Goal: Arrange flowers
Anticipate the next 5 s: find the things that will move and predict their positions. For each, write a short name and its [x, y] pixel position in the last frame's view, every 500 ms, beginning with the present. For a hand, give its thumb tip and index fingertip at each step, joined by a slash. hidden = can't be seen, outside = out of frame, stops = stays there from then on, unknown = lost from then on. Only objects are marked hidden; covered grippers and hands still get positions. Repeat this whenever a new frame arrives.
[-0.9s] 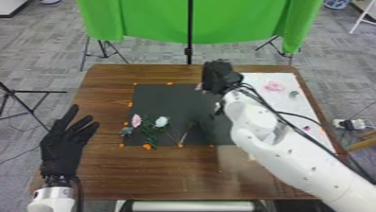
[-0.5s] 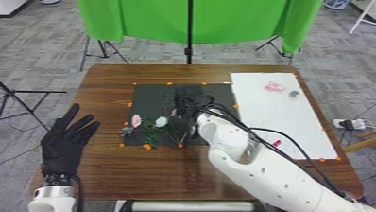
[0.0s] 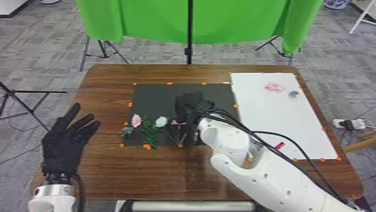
small grey-blue flower: [294, 94] hidden hidden hidden hidden hidden hidden hidden [204, 114] stops
right robot hand: [184, 125]/[179, 120] [224, 113]/[215, 95] [264, 103]/[256, 80] [290, 101]/[285, 87] [293, 102]/[287, 99] [288, 94]/[283, 90] [264, 88]/[259, 83] [235, 103]/[230, 98] [206, 118]/[201, 112] [233, 111]/[227, 105] [259, 103]/[253, 99]

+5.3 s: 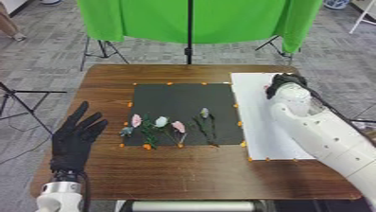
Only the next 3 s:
large pink flower: [274, 87] hidden [265, 92] [236, 96] [226, 128] [228, 129] [229, 130]
right robot hand: [275, 98]/[269, 95] [278, 102]/[272, 98] [267, 95]/[260, 89] [237, 100]/[230, 93] [230, 133]/[218, 121] [249, 132]/[232, 102] [263, 126]/[255, 80]

